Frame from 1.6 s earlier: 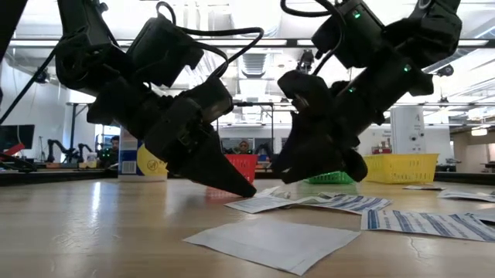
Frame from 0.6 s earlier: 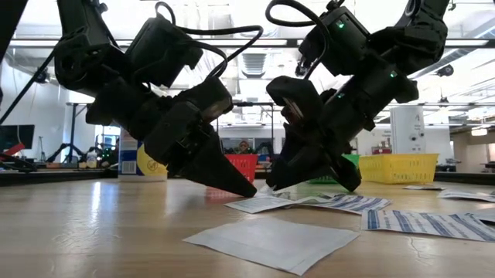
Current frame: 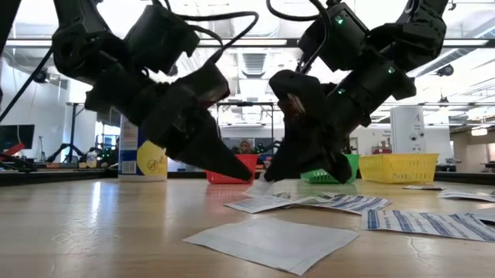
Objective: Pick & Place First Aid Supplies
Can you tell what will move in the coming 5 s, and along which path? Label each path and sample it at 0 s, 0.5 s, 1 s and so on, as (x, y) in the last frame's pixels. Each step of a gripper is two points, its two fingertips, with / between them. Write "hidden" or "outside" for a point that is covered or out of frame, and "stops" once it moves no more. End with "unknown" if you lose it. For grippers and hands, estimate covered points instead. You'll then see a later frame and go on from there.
small white wrapped bandage: (259, 188) (274, 156) (292, 125) (323, 107) (367, 113) (390, 134) hidden hidden hidden hidden hidden
robot's left gripper: (247, 173)/(247, 173) (227, 136)/(227, 136) (197, 121)/(197, 121) (197, 126)/(197, 126) stops
robot's right gripper: (267, 181)/(267, 181) (280, 154)/(280, 154) (294, 111)/(294, 111) (325, 94)/(325, 94) (368, 101)/(368, 101) (390, 124)/(390, 124) (397, 140)/(400, 139) (393, 141)/(400, 142) (404, 139)/(408, 140) (450, 133)/(452, 135) outside

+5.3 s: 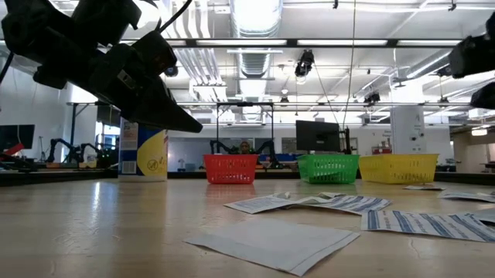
small white wipe packet: (473, 195) (473, 195) (472, 195) (457, 192) (406, 188) (355, 188) (353, 188) (353, 188) (353, 188) (352, 190) (356, 190)
flat white printed packet: (466, 196) (466, 196) (464, 196) (445, 196) (395, 193) (349, 192) (347, 192) (347, 192) (347, 192) (350, 193) (358, 194)
robot's left gripper: (198, 126)/(198, 126) (198, 126)/(198, 126) (198, 126)/(198, 126) (198, 126)/(198, 126) (198, 126)/(198, 126) (220, 131)/(220, 131) (254, 147)/(254, 147) (288, 138)/(288, 138) (280, 152)/(280, 152) (277, 156)/(277, 156) (277, 157)/(277, 157)
robot's right gripper: outside outside outside outside (424, 195)/(433, 197) (363, 183)/(374, 188) (361, 169)/(369, 174) (355, 171)/(361, 174) (344, 174)/(352, 178) (350, 190)/(357, 194) (366, 196)/(370, 198)

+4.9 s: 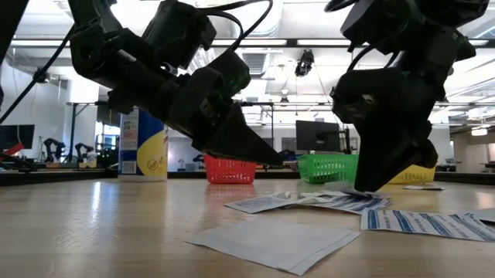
small white wipe packet: (354, 190) (363, 191) (366, 191) (366, 191) (366, 191) (366, 192) (366, 192) (367, 175) (330, 107) (328, 119) (326, 131)
flat white printed packet: (356, 194) (365, 194) (368, 195) (368, 195) (368, 195) (368, 195) (369, 196) (374, 194) stops
robot's left gripper: (277, 157)/(277, 157) (277, 157)/(277, 157) (276, 158)/(276, 158) (275, 160)/(275, 160) (272, 164)/(272, 164) (271, 165)/(271, 165) (269, 168)/(269, 168) (264, 174)/(264, 174) (251, 179)/(251, 179) (238, 161)/(238, 161) (200, 143)/(200, 143)
robot's right gripper: (363, 195)/(367, 198) (367, 186)/(369, 189) (358, 154)/(349, 157) (344, 146)/(327, 146) (351, 167)/(331, 164) (362, 196)/(344, 191) (356, 193)/(352, 192) (356, 175)/(356, 175) (327, 108)/(327, 108) (313, 89)/(313, 89) (321, 115)/(321, 115)

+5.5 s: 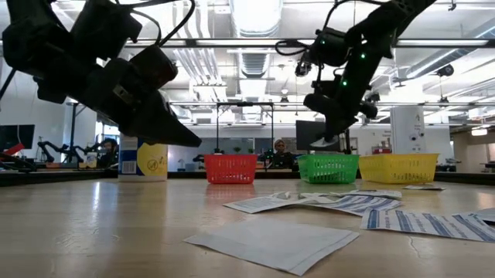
robot's left gripper: (198, 140)/(198, 140) (197, 141)/(197, 141) (204, 131)/(204, 131) (206, 124)/(206, 124) (215, 110)/(215, 110) (233, 124)/(233, 124) (263, 148)/(263, 148) (281, 176)/(281, 176) (272, 193)/(272, 193) (268, 201)/(268, 201) (267, 201)/(267, 201)
robot's right gripper: (326, 141)/(326, 141) (330, 157)/(330, 157) (325, 157)/(332, 157) (321, 142)/(328, 145) (303, 111)/(307, 117) (290, 124)/(295, 130) (291, 125)/(294, 129) (291, 125)/(293, 128) (299, 124)/(299, 127) (304, 125)/(301, 125) (303, 125)/(294, 123)

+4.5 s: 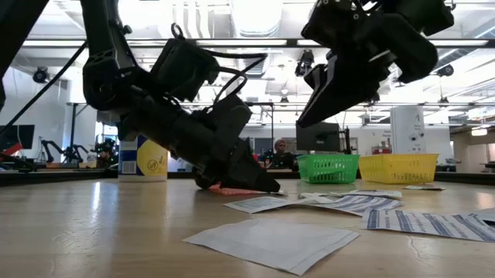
small white wrapped bandage: (278, 193) (280, 193) (281, 192) (282, 194) (281, 195) (279, 194) (277, 193) (266, 192) stops
robot's left gripper: (268, 201)/(268, 201) (267, 201)/(267, 201) (265, 204)/(265, 204) (265, 204)/(265, 204) (265, 204)/(265, 204) (265, 205)/(265, 205) (266, 193)/(266, 193) (258, 185)/(258, 185) stops
robot's right gripper: (304, 125)/(301, 125) (303, 125)/(294, 123) (297, 165)/(288, 162) (290, 195)/(282, 189) (285, 200)/(282, 197) (284, 199)/(284, 198) (295, 189)/(295, 189) (282, 183)/(282, 183) (273, 185)/(268, 182) (273, 190)/(267, 187) (279, 199)/(274, 196)

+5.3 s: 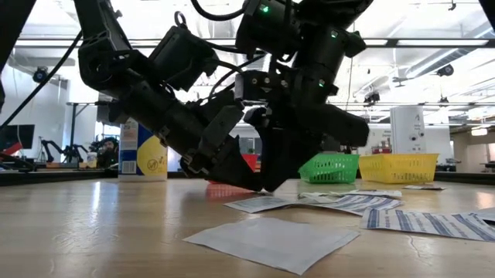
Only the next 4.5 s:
small white wrapped bandage: (265, 193) (266, 193) (266, 194) (268, 192) (276, 184) (284, 163) (295, 126) (318, 115) (355, 127) (378, 142)
robot's left gripper: (257, 185)/(257, 185) (256, 186)/(256, 186) (257, 187)/(257, 187) (258, 185)/(258, 185) (258, 174)/(258, 174) (249, 164)/(249, 164) (220, 142)/(220, 142) (208, 135)/(208, 135) stops
robot's right gripper: (270, 190)/(266, 187) (278, 193)/(272, 190) (276, 203)/(272, 200) (276, 204)/(276, 204) (284, 195)/(284, 195) (291, 156)/(291, 156) (297, 117)/(297, 117) (316, 104)/(316, 104) (349, 118)/(349, 118) (372, 135)/(372, 135)

